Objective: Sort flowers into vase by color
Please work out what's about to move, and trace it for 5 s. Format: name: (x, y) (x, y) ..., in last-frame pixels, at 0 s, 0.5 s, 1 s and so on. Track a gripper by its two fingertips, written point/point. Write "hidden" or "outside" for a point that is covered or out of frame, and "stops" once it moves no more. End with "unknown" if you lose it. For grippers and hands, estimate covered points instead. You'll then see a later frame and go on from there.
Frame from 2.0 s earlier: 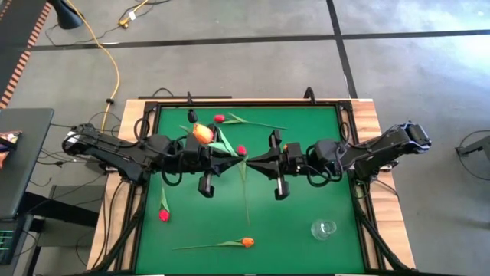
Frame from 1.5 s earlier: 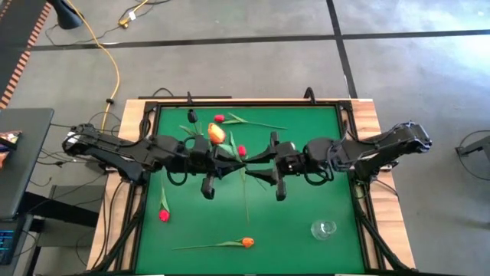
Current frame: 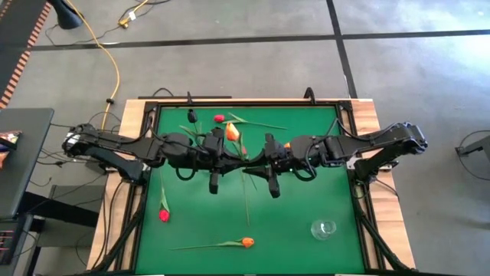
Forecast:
orange tulip: (240, 153) (241, 153) (268, 137) (295, 120) (310, 112) (307, 117) (303, 123) (299, 137) (292, 138) stops
robot's left gripper: (248, 163)/(248, 163) (248, 163)/(248, 166) (239, 151)/(238, 160) (240, 153)/(240, 163) (240, 152)/(240, 161) (240, 152)/(240, 161) (240, 152)/(240, 161) (240, 152)/(240, 161) (240, 152)/(240, 161) (239, 166)/(237, 175) (221, 199)/(218, 209)
robot's right gripper: (243, 172)/(243, 167) (243, 166)/(243, 166) (266, 137)/(266, 137) (302, 114)/(302, 114) (301, 126)/(301, 126) (301, 129)/(301, 129) (297, 134)/(297, 134) (295, 143)/(296, 141) (294, 150)/(298, 144) (295, 158)/(298, 150) (296, 171)/(296, 163)

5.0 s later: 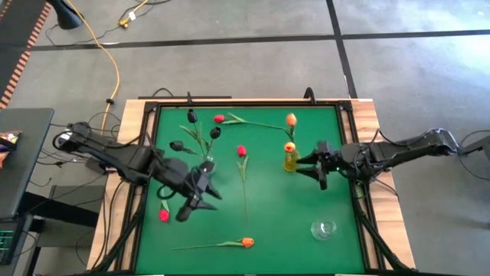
orange tulip: (219, 245) (219, 245) (219, 245) (219, 245) (224, 234) (243, 211) (262, 191) (266, 178) (266, 175) (266, 170) (281, 168)
robot's left gripper: (221, 199)/(218, 209) (213, 232)/(210, 241) (215, 243)/(214, 251) (214, 240)/(214, 247) (219, 242)/(219, 243) (241, 208)/(241, 208) (260, 188)/(260, 188) (261, 183)/(261, 183) (262, 178)/(262, 178) (263, 176)/(263, 176) (261, 173)/(260, 180)
robot's right gripper: (296, 171)/(296, 163) (294, 190)/(293, 182) (295, 194)/(294, 186) (296, 196)/(295, 187) (295, 196)/(294, 187) (292, 196)/(290, 187) (276, 195)/(273, 184) (256, 188)/(256, 176) (254, 181)/(253, 170) (253, 176)/(253, 174) (259, 175)/(259, 175)

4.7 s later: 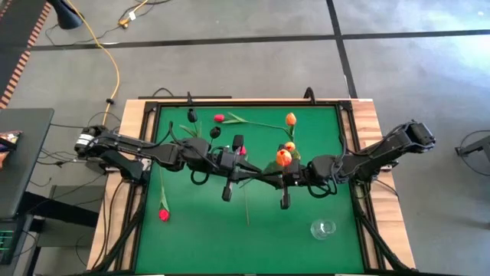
orange tulip: (266, 169) (290, 168) (314, 144) (320, 127) (315, 124) (307, 130) (304, 135) (304, 139) stops
robot's left gripper: (263, 175)/(263, 176) (254, 169)/(252, 179) (244, 169)/(241, 178) (245, 168)/(242, 177) (244, 169)/(242, 178) (245, 168)/(242, 177) (244, 170)/(242, 179) (244, 170)/(242, 179) (244, 170)/(242, 179) (244, 172)/(241, 181) (238, 182)/(236, 190)
robot's right gripper: (253, 175)/(253, 175) (271, 177)/(271, 177) (310, 162)/(310, 161) (316, 133)/(316, 133) (308, 133)/(308, 133) (302, 137)/(302, 137) (300, 143)/(300, 143) (299, 148)/(299, 147) (296, 152)/(299, 148) (300, 158)/(306, 150) (299, 180)/(303, 173)

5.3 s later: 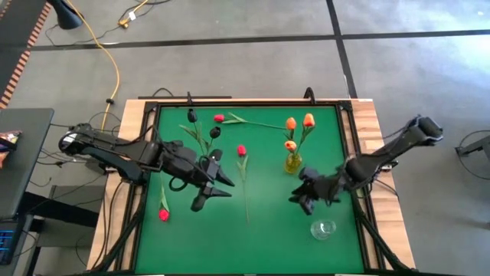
red tulip: (244, 179) (244, 179) (244, 179) (244, 178) (243, 177) (242, 177) (254, 178) (275, 181) (289, 186) (303, 190) (310, 199)
robot's left gripper: (233, 187)/(231, 196) (224, 195)/(221, 203) (220, 198)/(216, 206) (216, 199)/(212, 207) (217, 198)/(213, 205) (216, 198)/(213, 205) (214, 189)/(210, 197) (218, 179)/(214, 188) (235, 155)/(234, 165) (246, 149)/(245, 158) (246, 152)/(245, 161)
robot's right gripper: (289, 200)/(292, 194) (264, 213)/(268, 209) (240, 200)/(246, 196) (238, 189)/(245, 186) (240, 195)/(246, 192) (245, 190)/(246, 190) (248, 181)/(249, 181) (284, 193)/(285, 193) (321, 207)/(321, 206) (318, 202)/(318, 202) (315, 207)/(315, 207)

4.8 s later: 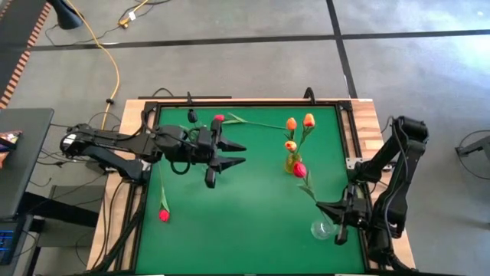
red tulip: (311, 193) (310, 205) (313, 212) (314, 217) (317, 216) (324, 216) stops
robot's left gripper: (246, 150)/(246, 159) (246, 152)/(245, 161) (246, 154)/(245, 163) (246, 154)/(245, 163) (246, 155)/(245, 164) (242, 168)/(239, 177) (206, 206)/(203, 213) (184, 187)/(179, 193) (161, 178)/(155, 182) (165, 181)/(159, 185) (165, 183)/(159, 186)
robot's right gripper: (317, 203)/(317, 203) (316, 214)/(316, 214) (318, 218)/(319, 215) (317, 222)/(317, 219) (322, 234)/(321, 224) (342, 238)/(338, 229) (350, 229)/(346, 223) (349, 227)/(345, 221) (347, 228)/(343, 222) (342, 223)/(339, 218) (340, 223)/(337, 218)

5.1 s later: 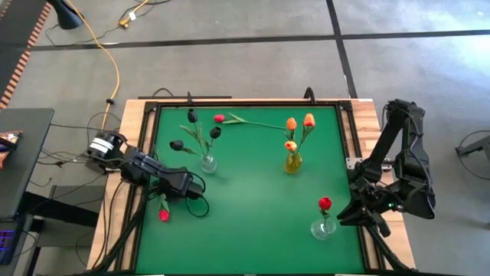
red tulip: (163, 191) (176, 196) (190, 202) (210, 225) (208, 225) (207, 225) (207, 226) (206, 227) (208, 225) (224, 208) (251, 177)
robot's left gripper: (165, 183)/(159, 186) (163, 187)/(163, 187) (186, 197)/(186, 197) (202, 213)/(202, 213) (206, 217)/(206, 217) (202, 218)/(197, 224) (206, 214)/(201, 221) (200, 224)/(199, 226) (201, 225)/(201, 226) (218, 214)/(218, 214) (240, 197)/(240, 197)
robot's right gripper: (340, 223)/(337, 218) (341, 223)/(337, 218) (340, 223)/(337, 218) (340, 223)/(337, 218) (341, 223)/(337, 218) (340, 223)/(337, 217) (341, 223)/(338, 218) (341, 223)/(338, 218) (341, 223)/(338, 218) (344, 220)/(341, 215) (345, 198)/(339, 192)

